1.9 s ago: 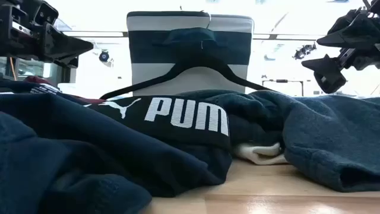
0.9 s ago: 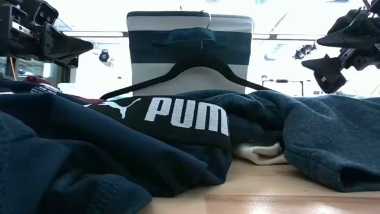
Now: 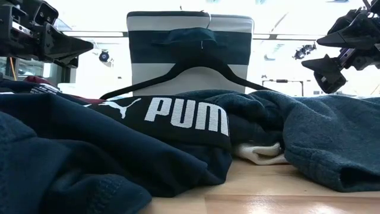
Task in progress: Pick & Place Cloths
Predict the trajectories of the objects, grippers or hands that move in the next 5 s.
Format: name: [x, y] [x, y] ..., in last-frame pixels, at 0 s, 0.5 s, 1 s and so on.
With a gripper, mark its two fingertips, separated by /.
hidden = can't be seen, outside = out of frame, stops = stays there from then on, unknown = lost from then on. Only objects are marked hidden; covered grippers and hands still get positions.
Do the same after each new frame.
robot's right gripper: [317, 46]/[303, 65] [317, 46]/[303, 65] [317, 46]/[303, 65] [322, 43]/[308, 65] [328, 36]/[313, 59] [323, 43]/[308, 60] [304, 54]/[287, 67] [267, 76]/[256, 84] [248, 86]/[241, 98] [241, 102]/[236, 110] [231, 113]/[228, 120]

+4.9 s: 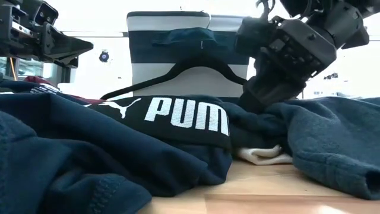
dark gray fleece garment: [303, 133] [300, 130] [261, 91] hidden hidden hidden hidden hidden hidden [204, 6] [205, 6]
robot's left gripper: [97, 44]/[97, 44] [97, 44]/[97, 44] [97, 44]/[97, 44] [97, 44]/[97, 44] [98, 41]/[98, 41] outside outside outside outside outside outside
robot's right gripper: [233, 113]/[229, 121] [221, 103]/[221, 107] [207, 23]/[207, 23] outside outside outside outside outside outside outside outside

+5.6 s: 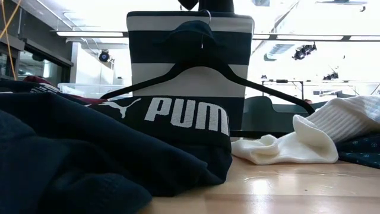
dark gray fleece garment: [209, 5] [210, 5] [191, 4] [123, 13] [105, 41] [103, 67] [102, 82] [99, 92] [98, 98] hidden hidden
robot's left gripper: outside outside outside outside [113, 33]/[114, 33] [118, 52]/[119, 52] [119, 70]/[119, 70] [122, 78]/[121, 79] [116, 73]/[117, 76] [109, 52]/[111, 48] [108, 18]/[108, 16]

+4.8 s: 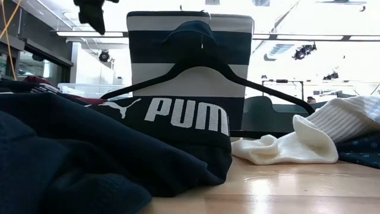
white sock: [315, 133] [315, 133] [315, 133] [315, 133] [315, 133] [315, 132] [313, 91] [314, 44] [312, 38] [308, 43] [301, 58]
robot's left gripper: [108, 29]/[108, 26] [109, 6]/[109, 5] outside stops
robot's right gripper: outside outside outside/[356, 12] [349, 71]/[371, 85] [344, 103]/[365, 113] [352, 107]/[353, 108] [348, 59]/[348, 59] [350, 2]/[350, 2] [315, 0]/[315, 1] [309, 18]/[309, 18] [298, 42]/[298, 41]

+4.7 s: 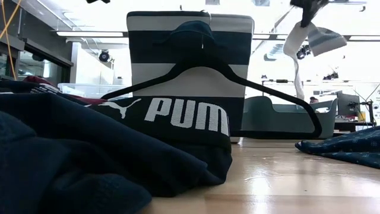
white sock: [307, 45] [297, 66] [289, 85] [289, 98] [294, 106] [293, 110] [291, 113] hidden hidden hidden hidden
robot's right gripper: [305, 26]/[305, 26] [296, 52]/[296, 52] [292, 69]/[292, 69] [288, 87]/[288, 87] [289, 97]/[289, 97] [282, 103]/[283, 103] [274, 106]/[274, 106] [277, 108]/[283, 108] [286, 101]/[297, 102] [309, 68]/[322, 75] [331, 43]/[348, 52]

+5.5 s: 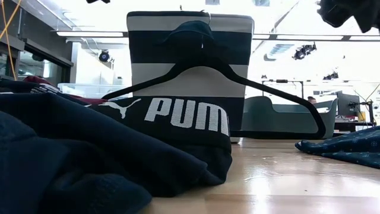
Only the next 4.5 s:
blue patterned cloth: [351, 147] [351, 147] [351, 147] [351, 147] [350, 146] [350, 146] [350, 145] [350, 143] [347, 139] [330, 59]
robot's right gripper: [371, 31]/outside outside outside outside outside outside outside outside outside outside

